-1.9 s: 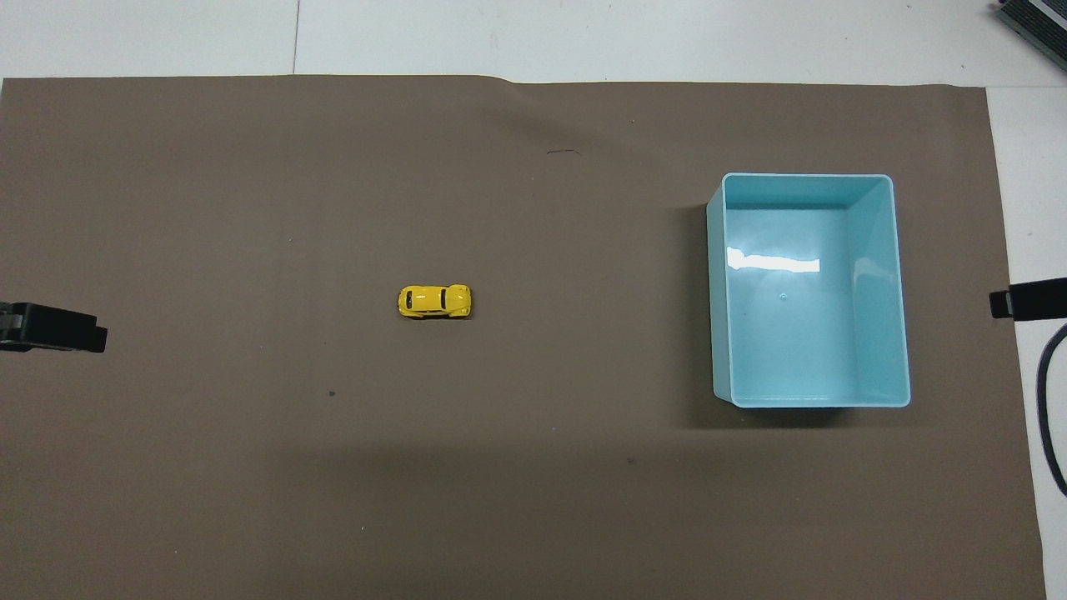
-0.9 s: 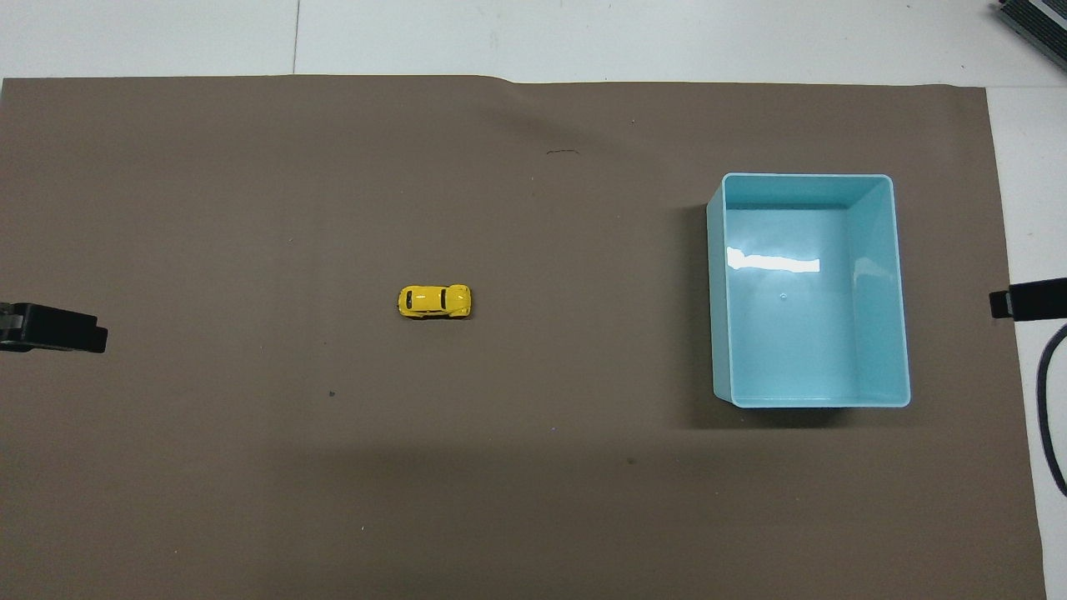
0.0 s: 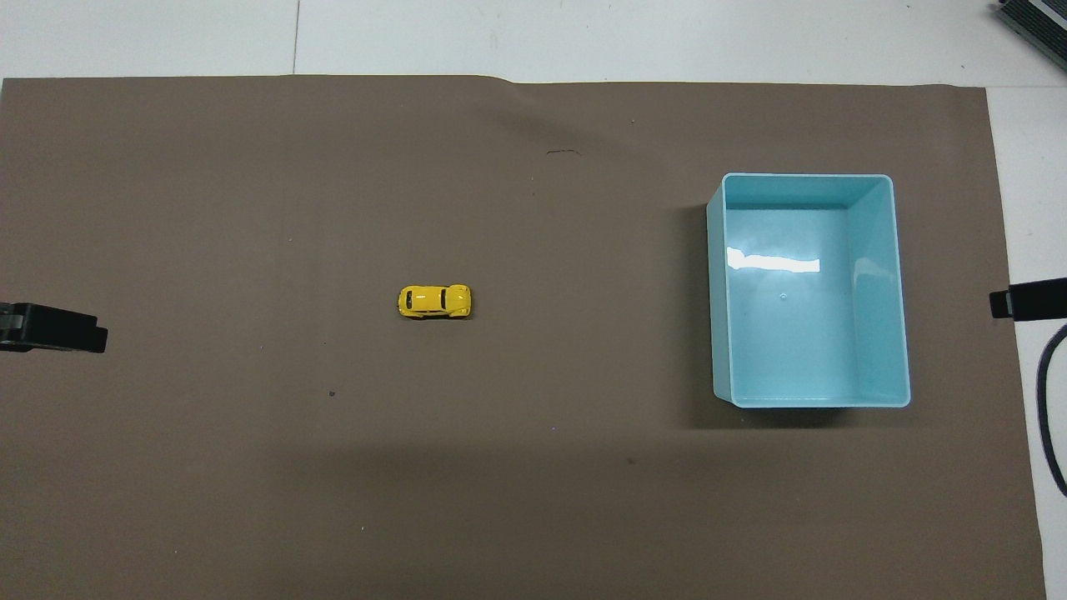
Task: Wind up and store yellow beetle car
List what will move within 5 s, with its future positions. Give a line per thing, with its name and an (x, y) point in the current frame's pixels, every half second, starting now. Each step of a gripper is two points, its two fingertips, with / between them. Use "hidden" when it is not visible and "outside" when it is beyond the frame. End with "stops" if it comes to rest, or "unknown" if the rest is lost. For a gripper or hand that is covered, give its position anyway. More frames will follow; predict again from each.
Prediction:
robot's left gripper: (90, 339)/outside (90, 339)/outside (90, 339)/outside (90, 339)/outside (95, 340)/outside (113, 335)/(9, 350) (205, 296)/(120, 341) (252, 267)/(195, 333) (317, 247)/(294, 320) (400, 257)/(397, 322) (411, 260)/(418, 320)

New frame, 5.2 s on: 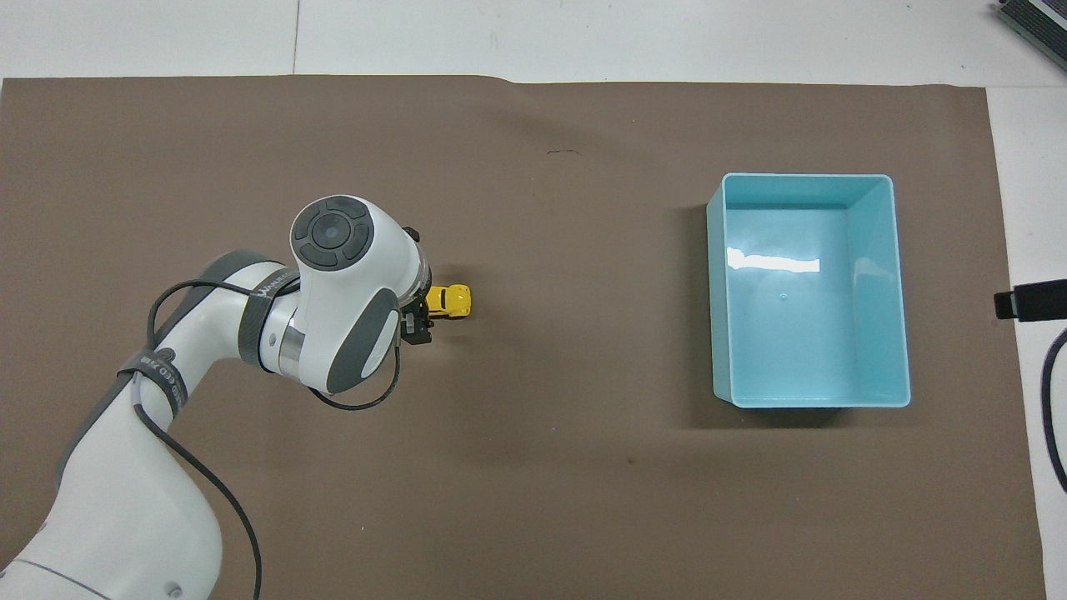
yellow beetle toy car: (435, 302) (435, 302) (435, 301) (433, 297) (431, 296) (411, 293) (391, 290) (375, 287) (368, 287) (389, 285) (476, 279)
robot's left gripper: (415, 263)/(422, 322) (420, 264)/(429, 321) (424, 277)/(430, 313) (427, 282)/(429, 309) (425, 281)/(426, 308) (404, 278)/(406, 305) (379, 273)/(382, 300) (362, 271)/(365, 298) (359, 271)/(361, 298) (347, 260)/(352, 305) (340, 250)/(347, 306)

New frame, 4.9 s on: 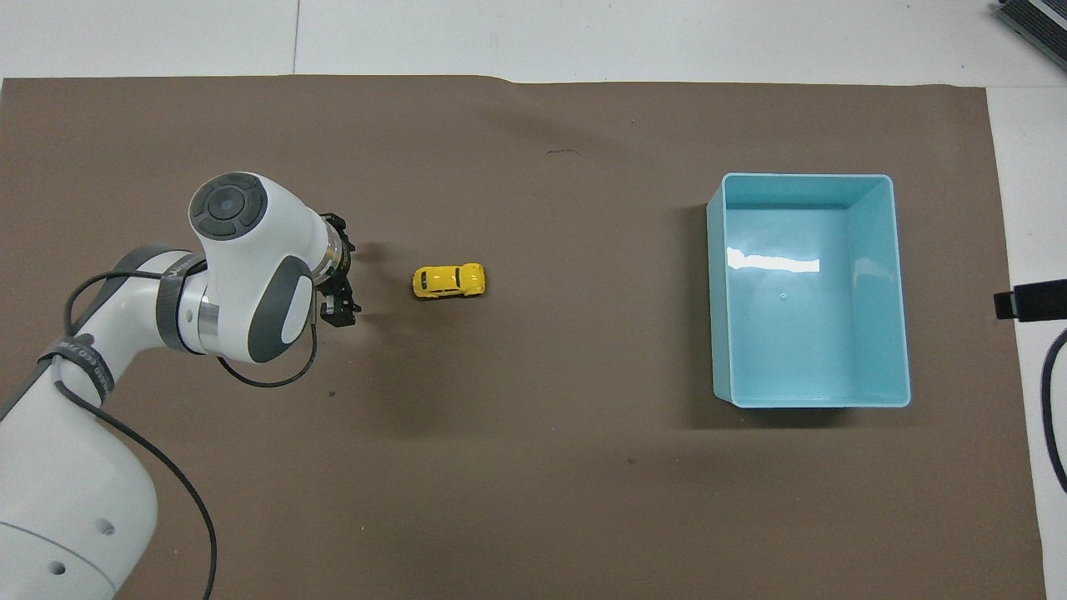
yellow beetle toy car: (448, 282) (558, 272) (664, 262) stops
robot's left gripper: (342, 251)/(348, 307) (340, 250)/(347, 306) (340, 248)/(345, 304) (335, 230)/(335, 290) (313, 217)/(303, 281) (245, 220)/(211, 285) (210, 244)/(147, 297) (187, 279)/(103, 300) (141, 293)/(41, 308) (109, 327)/outside (100, 341)/outside
robot's right gripper: outside/(1006, 305) outside/(1006, 305) outside/(1007, 305) outside/(1009, 305) outside/(995, 312) outside/(978, 321) (1053, 279)/(977, 338) (996, 246)/(939, 321) (904, 221)/(866, 296) (834, 204)/(804, 275) (741, 191)/(726, 257)

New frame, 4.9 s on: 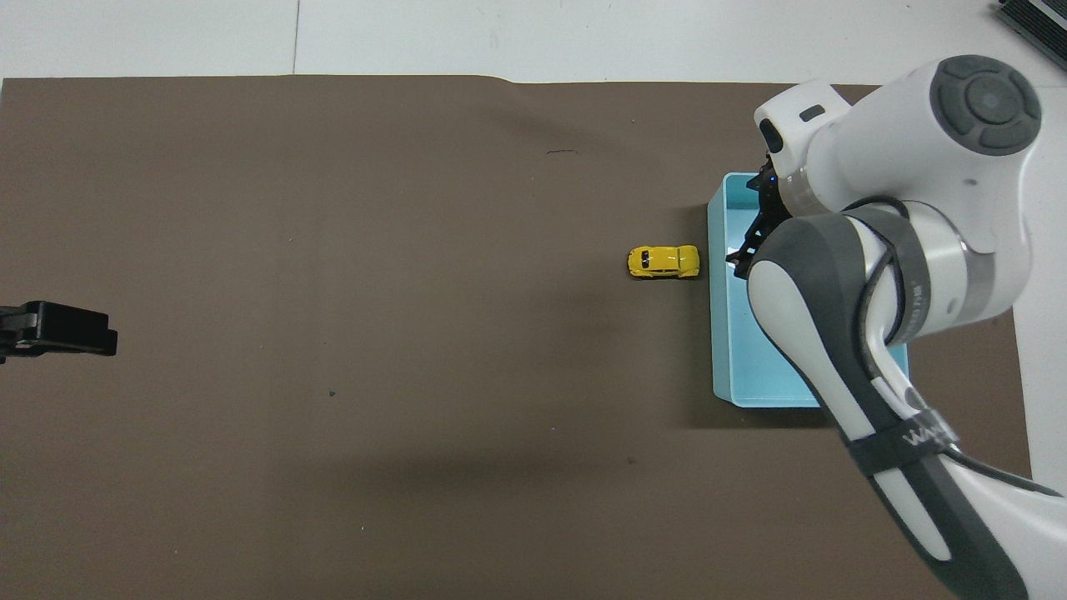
yellow beetle toy car: (664, 262) (664, 262) (664, 262) (664, 262) (664, 262) (660, 265) (660, 265) (675, 243) (720, 234) (782, 255) (808, 283)
robot's left gripper: (101, 342)/outside (96, 341)/outside (96, 341)/outside (76, 339)/outside (63, 339)/outside (68, 339)/outside (60, 339)/outside (59, 339)/outside (59, 339)/outside (66, 341)/outside (71, 344)/outside
robot's right gripper: (750, 190)/(733, 257) (713, 196)/(711, 259) (668, 209)/(670, 268) (659, 223)/(662, 280) (654, 239)/(659, 290) (642, 253)/(646, 284) (644, 249)/(648, 279) (656, 225)/(658, 257) (694, 216)/(695, 251) (764, 244)/(768, 278) (794, 274)/(796, 307)

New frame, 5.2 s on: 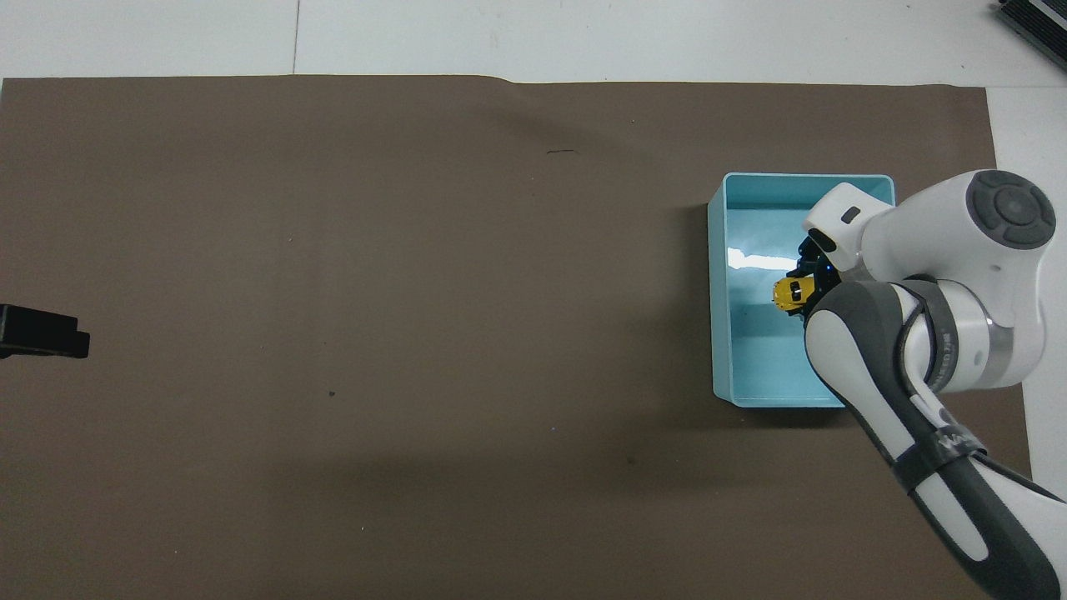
robot's right gripper: (792, 278)/(794, 311) (792, 286)/(795, 318) (778, 289)/(780, 320) (778, 281)/(782, 329) (781, 272)/(784, 323) (789, 258)/(792, 311) (797, 240)/(801, 302) (838, 226)/(836, 294) (865, 231)/(842, 297) (924, 234)/(876, 292) (965, 245)/(898, 289)

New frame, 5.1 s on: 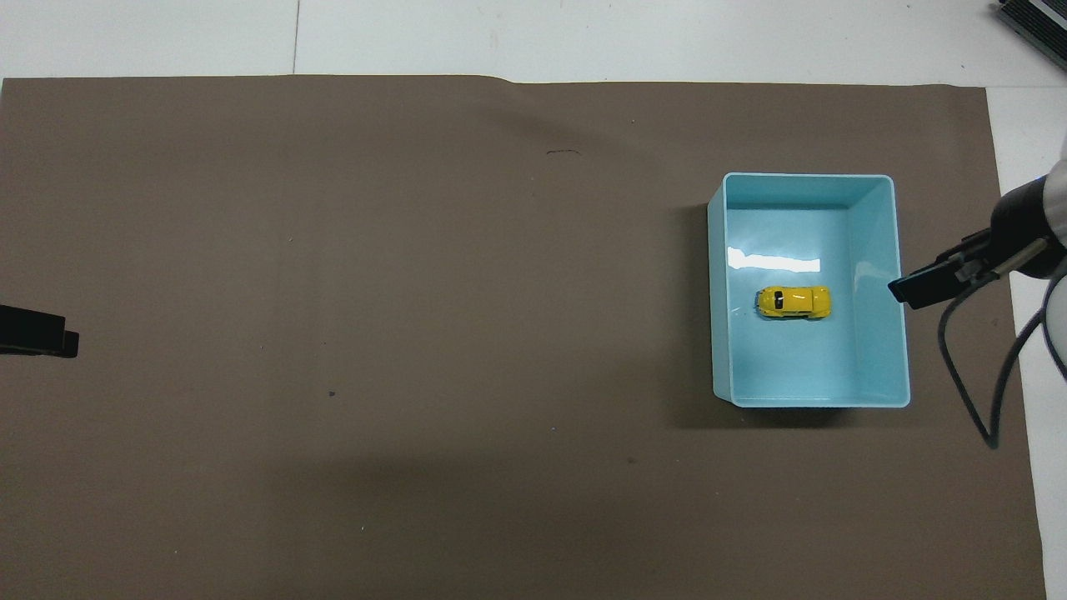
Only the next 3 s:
robot's right gripper: (968, 249)/(898, 290) (992, 269)/(906, 284) (1032, 279)/(941, 281) (1055, 278)/(961, 279) stops

